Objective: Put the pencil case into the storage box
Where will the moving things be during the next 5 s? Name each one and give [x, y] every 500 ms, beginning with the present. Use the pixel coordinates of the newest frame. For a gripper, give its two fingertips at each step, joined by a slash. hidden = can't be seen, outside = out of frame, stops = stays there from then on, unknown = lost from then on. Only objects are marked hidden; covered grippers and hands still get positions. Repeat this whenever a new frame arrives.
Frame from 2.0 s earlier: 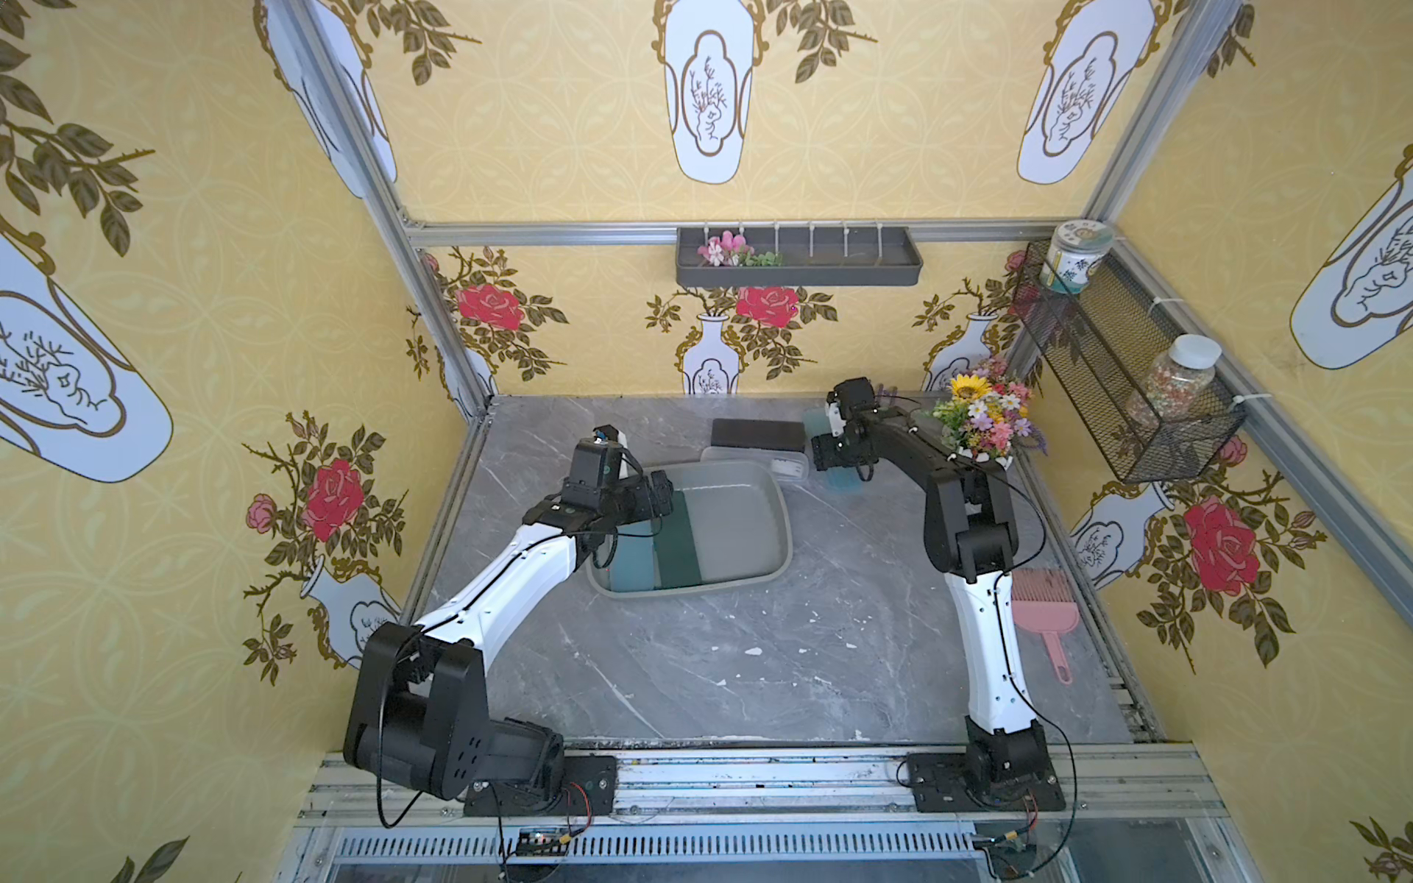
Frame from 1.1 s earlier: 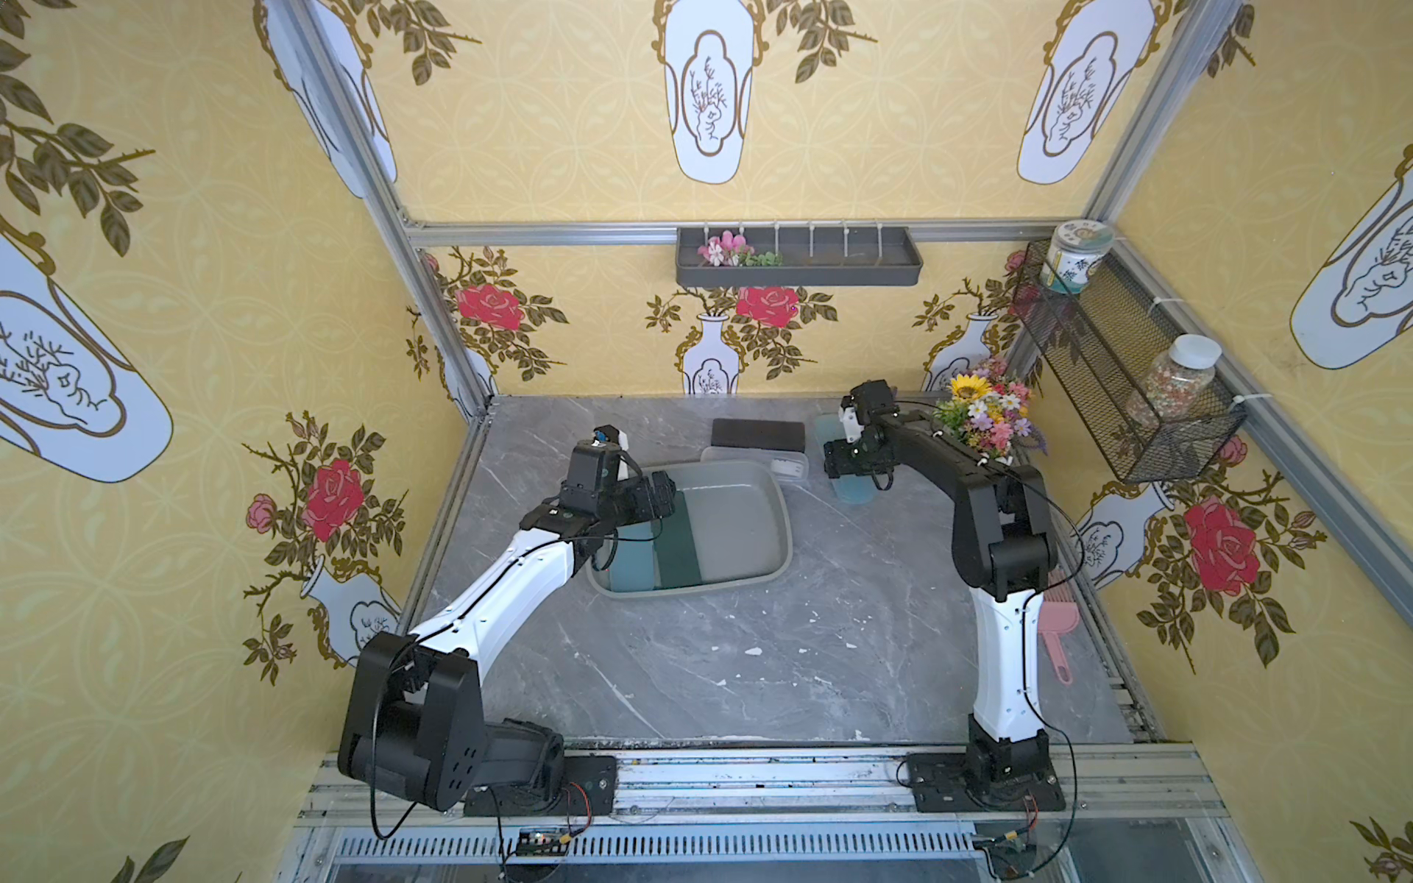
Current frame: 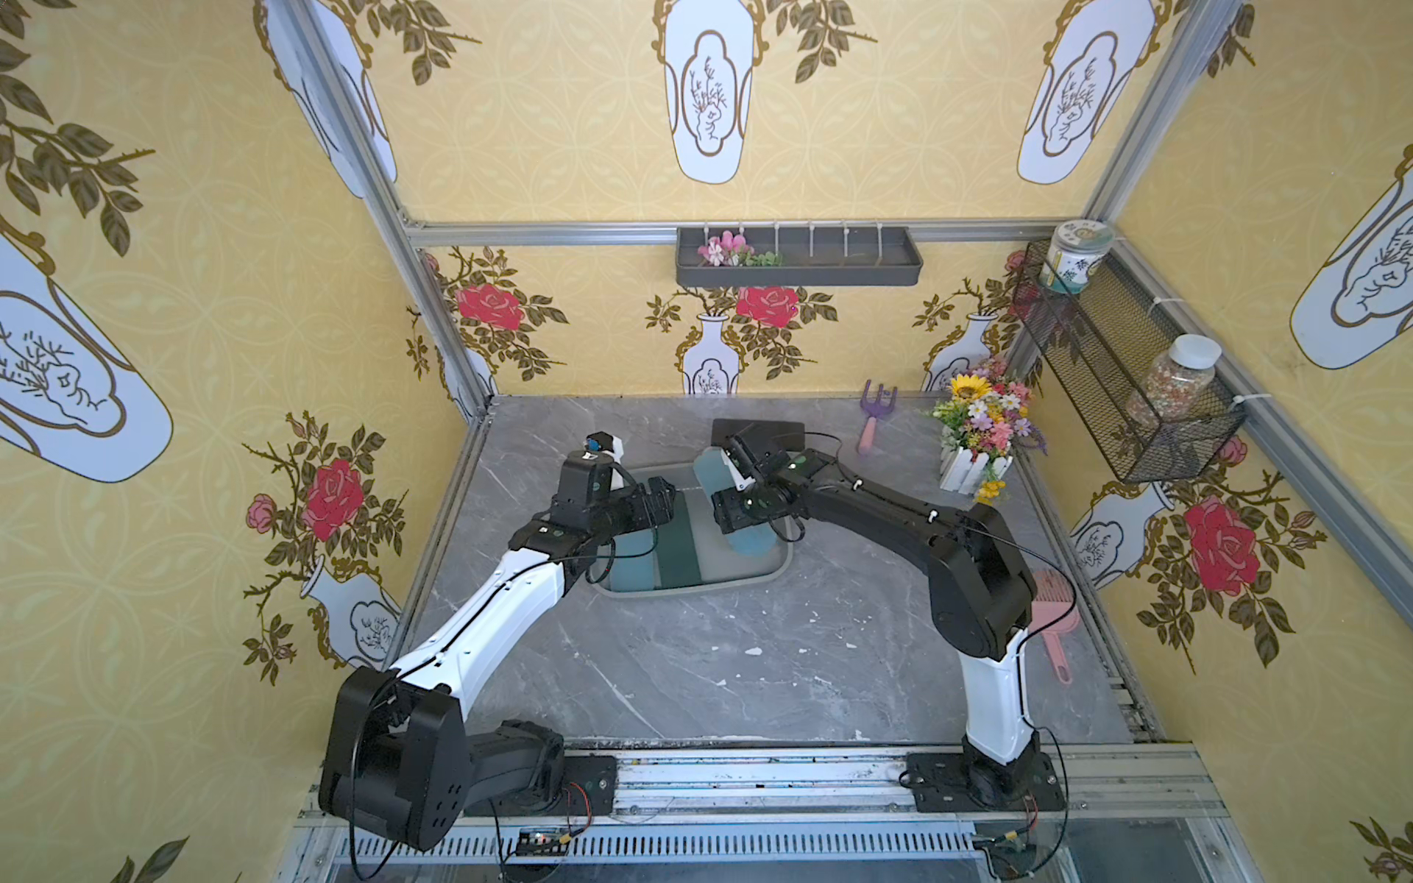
light blue pencil case: [735, 501] [731, 525] [726, 530] stops
robot's right gripper: [718, 518]/[756, 506] [715, 534]/[753, 525] [706, 547]/[755, 537] [717, 505]/[768, 495] [770, 457]/[816, 449] [781, 465]/[823, 455] [764, 463]/[804, 453] [759, 463]/[798, 451] [789, 483]/[831, 471] [791, 483]/[830, 466] [776, 471]/[802, 443]

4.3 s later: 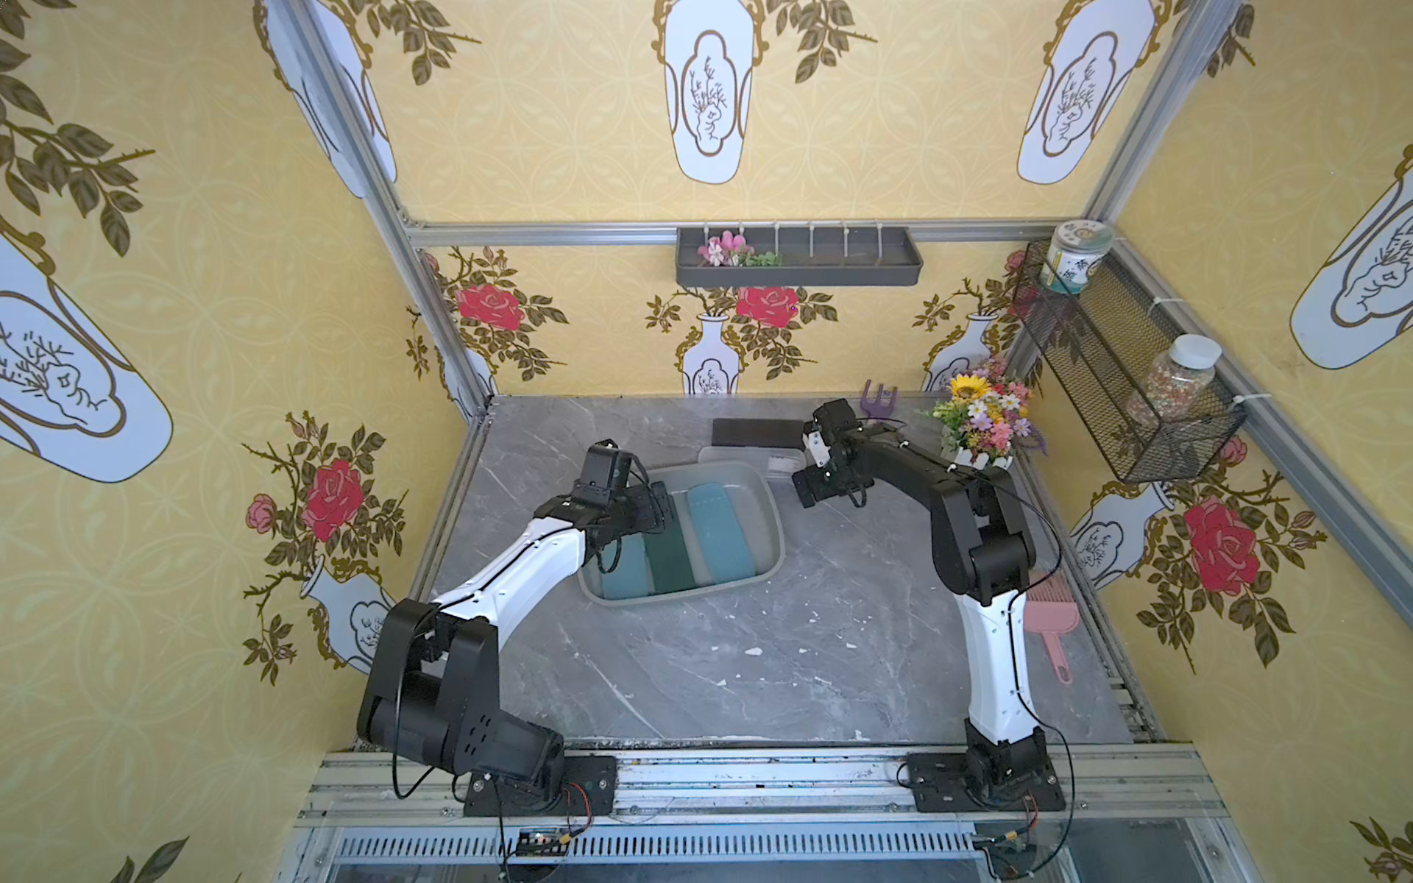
translucent white pencil case: [751, 459] [751, 459] [751, 459] [751, 459] [750, 458] [749, 456] [748, 455] [793, 482] [801, 488] [805, 491] [815, 498]
robot's right gripper: [802, 498]/[844, 484] [775, 468]/[806, 443] [777, 475]/[799, 445] [771, 483]/[791, 451] [780, 483]/[801, 451] [773, 484]/[790, 456] [785, 487]/[803, 461] [824, 519]/[845, 494] [820, 516]/[851, 484] [795, 506]/[819, 472] [790, 513]/[812, 480]

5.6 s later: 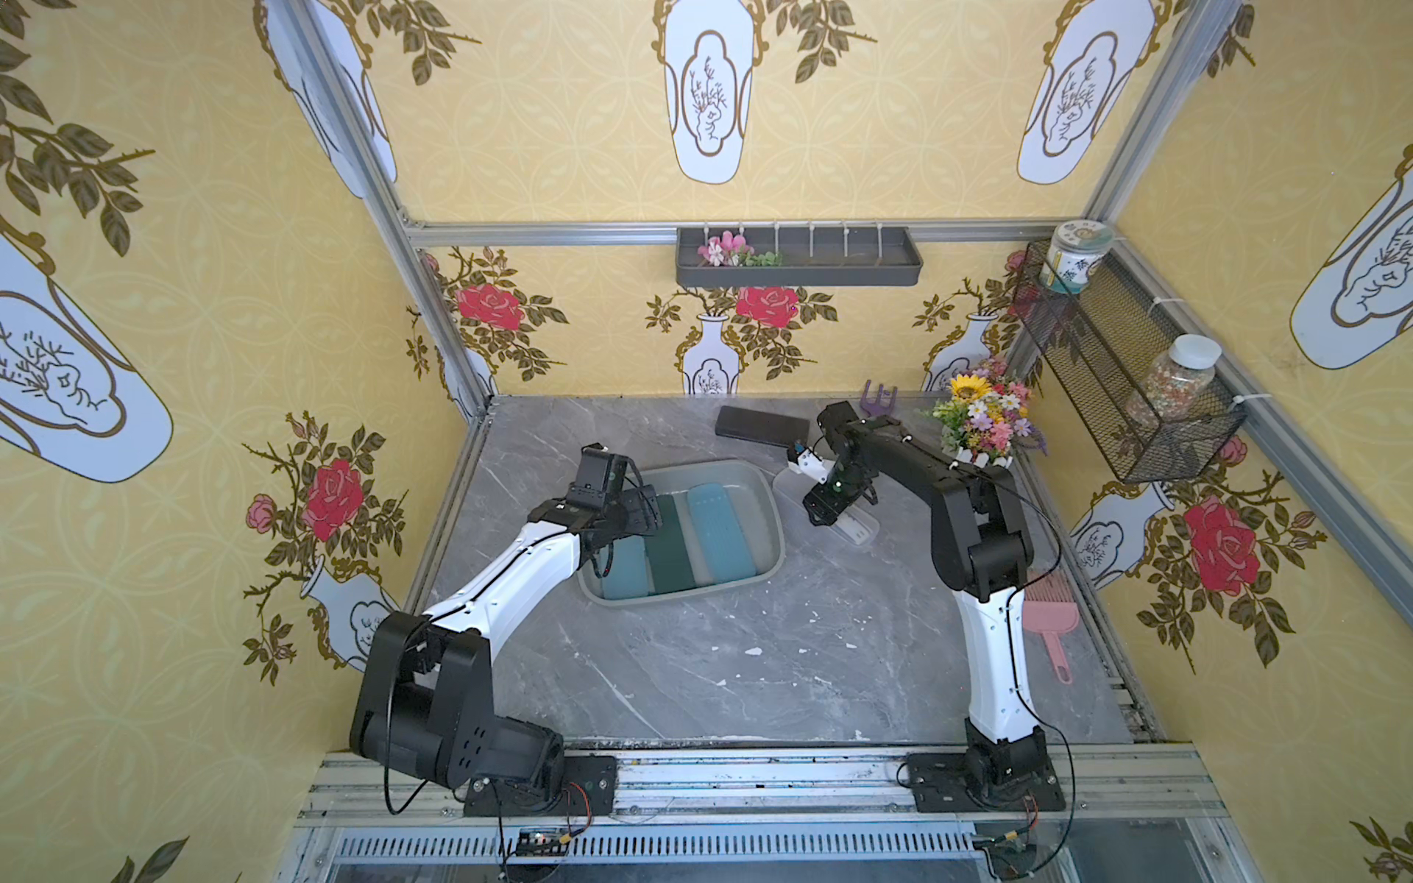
translucent white pencil case: [826, 506] [831, 504] [822, 498] [812, 492] [767, 501] [734, 507] [724, 515] [724, 528] stops
robot's left gripper: [601, 522]/[654, 506] [601, 522]/[653, 506] [601, 524]/[653, 508] [601, 523]/[653, 507] [601, 524]/[653, 508] [594, 520]/[646, 501] [593, 521]/[645, 502] [593, 522]/[645, 504] [595, 520]/[647, 501] [601, 503]/[652, 485] [608, 489]/[659, 472]
robot's right gripper: [817, 524]/[841, 499] [826, 523]/[855, 502] [824, 523]/[857, 506] [795, 501]/[831, 486] [746, 505]/[785, 492] [710, 519]/[748, 504] [705, 527]/[744, 512] [700, 535]/[746, 517] [725, 488]/[767, 464] [770, 458]/[805, 428] [783, 446]/[815, 418]

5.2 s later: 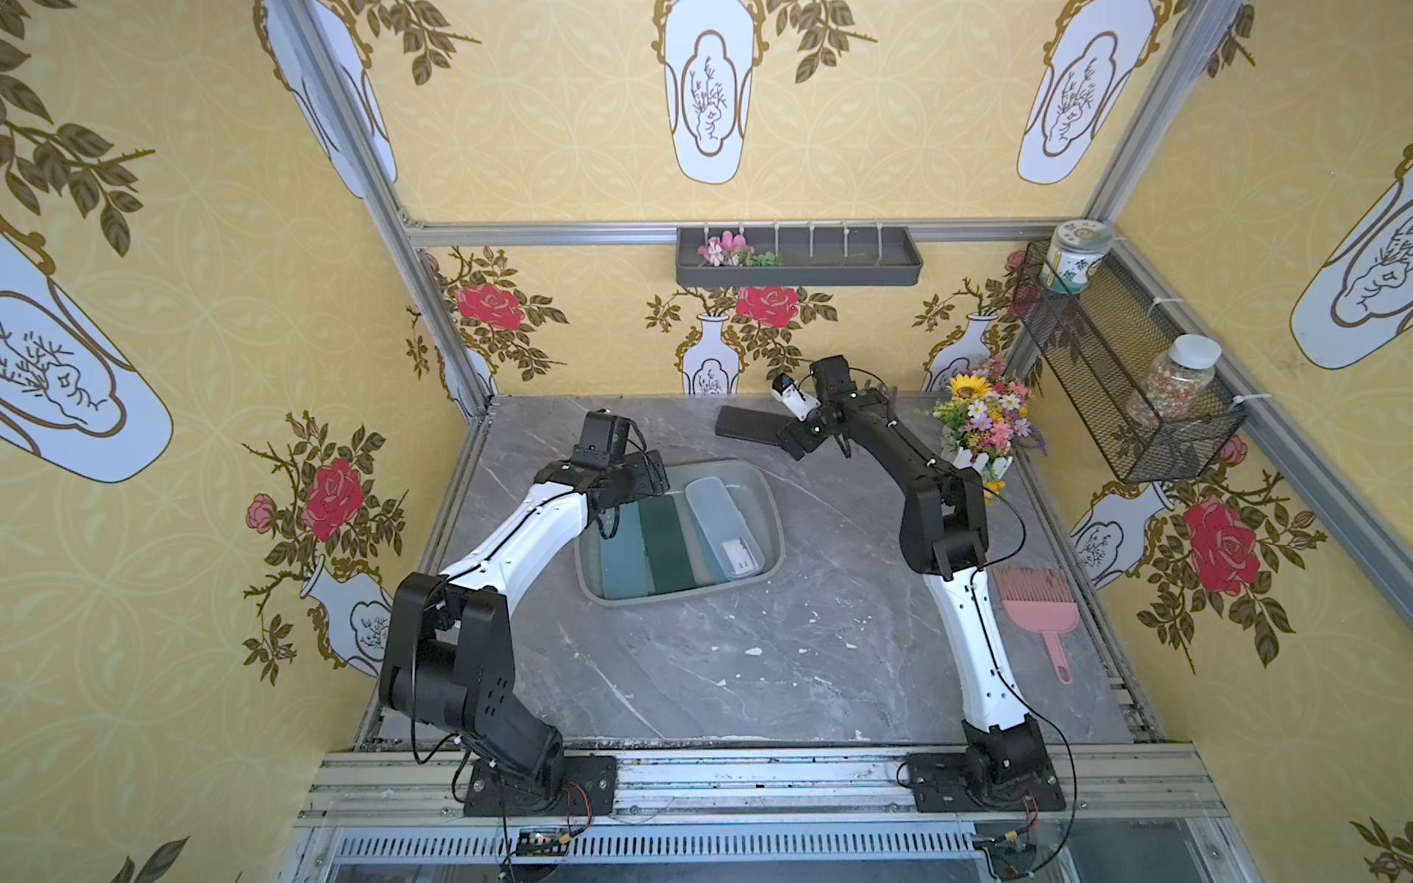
robot's right gripper: [782, 444]/[813, 417] [783, 452]/[811, 425] [784, 461]/[811, 434] [783, 467]/[811, 439] [783, 475]/[810, 446] [792, 459]/[824, 431] [784, 418]/[822, 397] [787, 417]/[825, 397] [788, 434]/[824, 410] [789, 417]/[828, 397] [802, 418]/[841, 399]

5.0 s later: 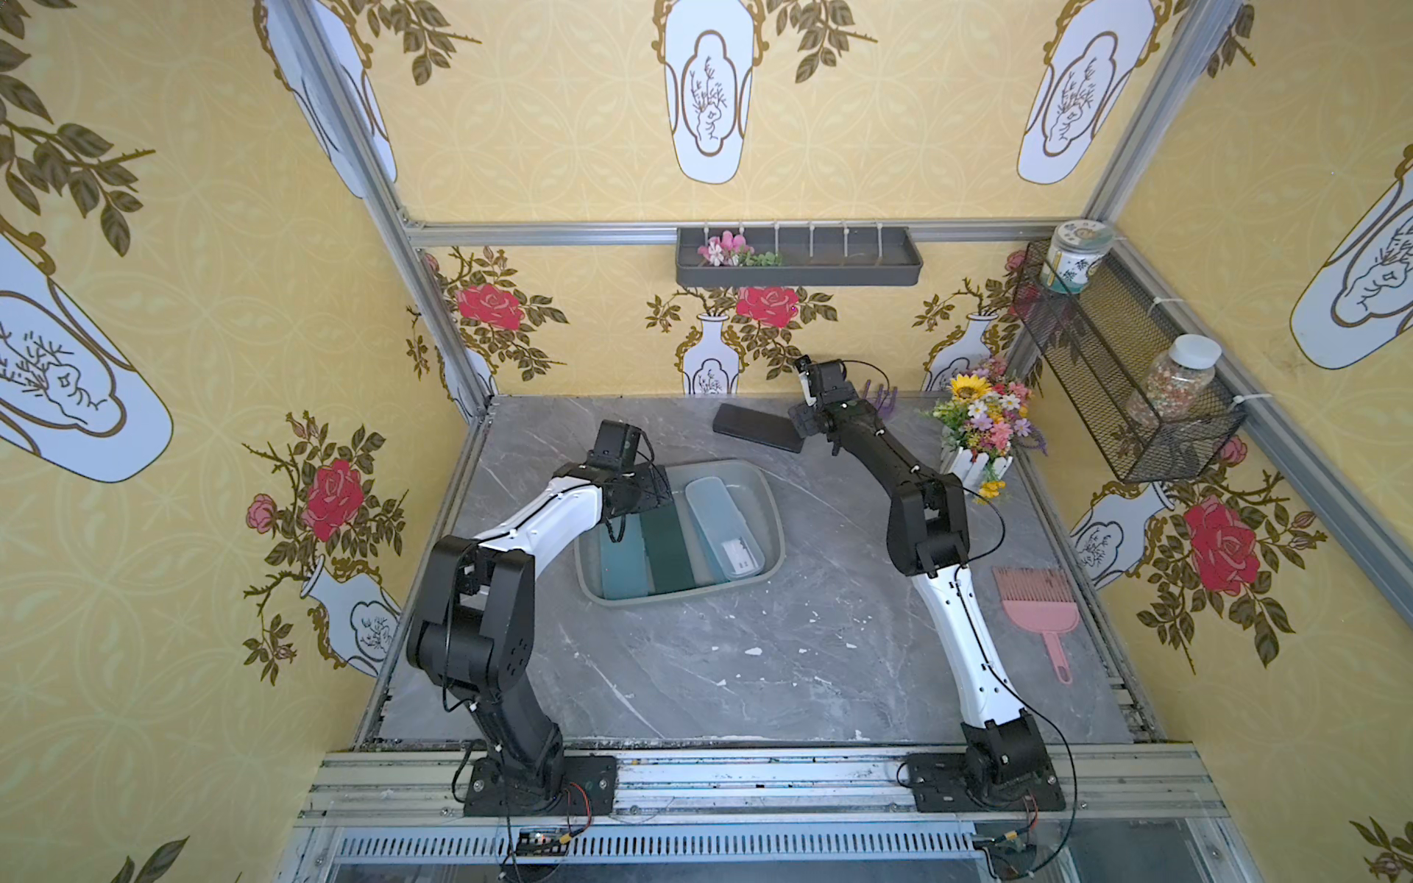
black pencil case: [757, 428] [753, 430] [753, 430] [753, 430] [753, 430] [753, 430] [753, 430] [753, 430] [757, 433] [784, 461] [803, 484]
robot's right gripper: [802, 418]/[841, 399] [805, 457]/[842, 437] [787, 438]/[825, 422] [757, 455]/[790, 437] [755, 461]/[789, 441] [757, 459]/[791, 440] [762, 463]/[791, 445] [763, 461]/[790, 445] [769, 464]/[795, 449] [794, 495]/[822, 478] [813, 539]/[854, 516]

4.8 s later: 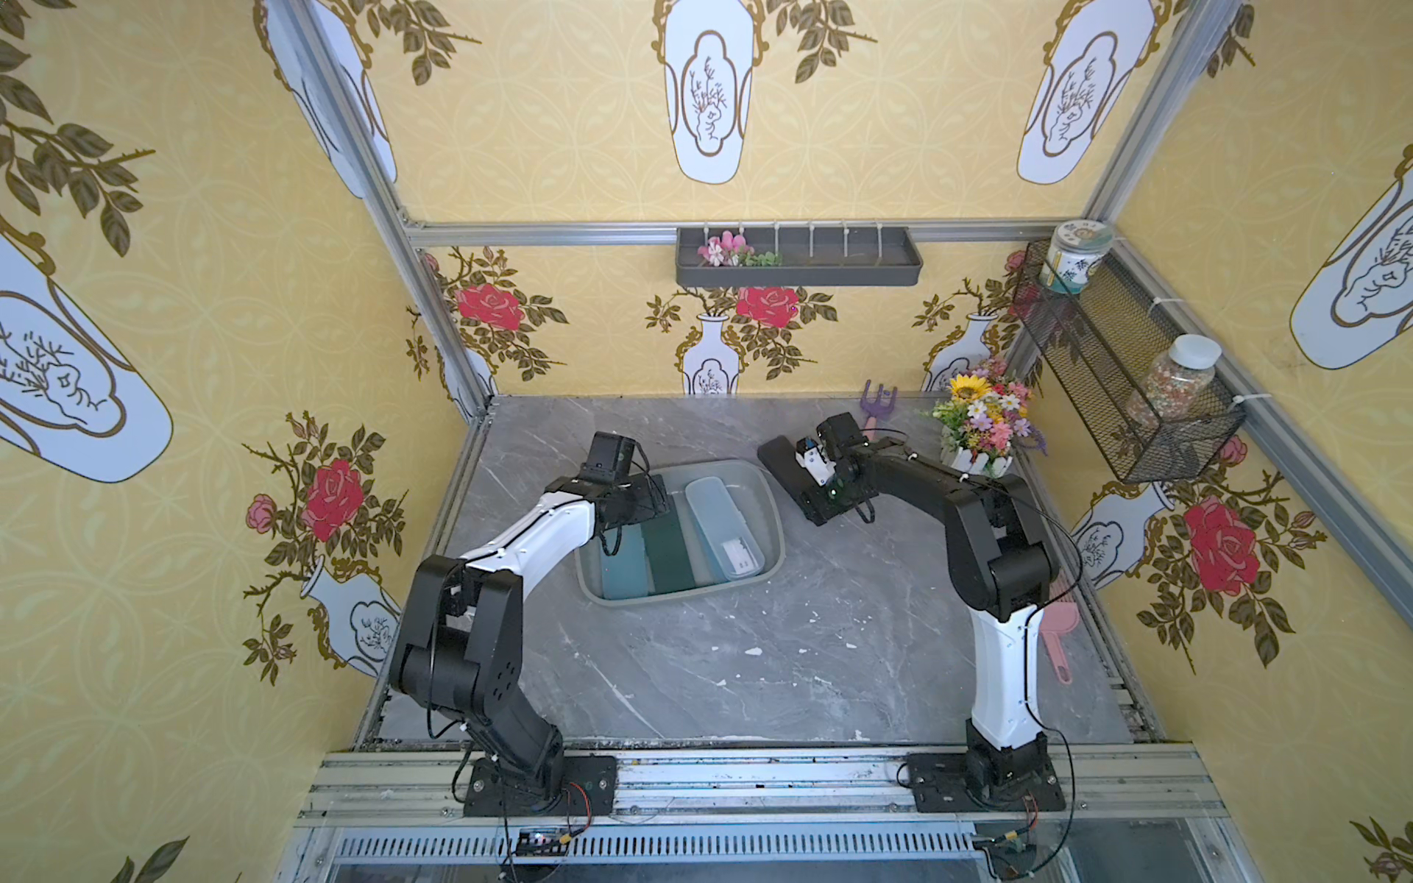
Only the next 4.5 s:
robot's right gripper: [809, 516]/[838, 500] [807, 514]/[848, 492] [785, 475]/[822, 455] [775, 484]/[810, 464] [776, 493]/[810, 472] [784, 496]/[815, 477] [786, 490]/[814, 474] [793, 490]/[821, 475] [793, 479]/[822, 463] [782, 470]/[812, 453]

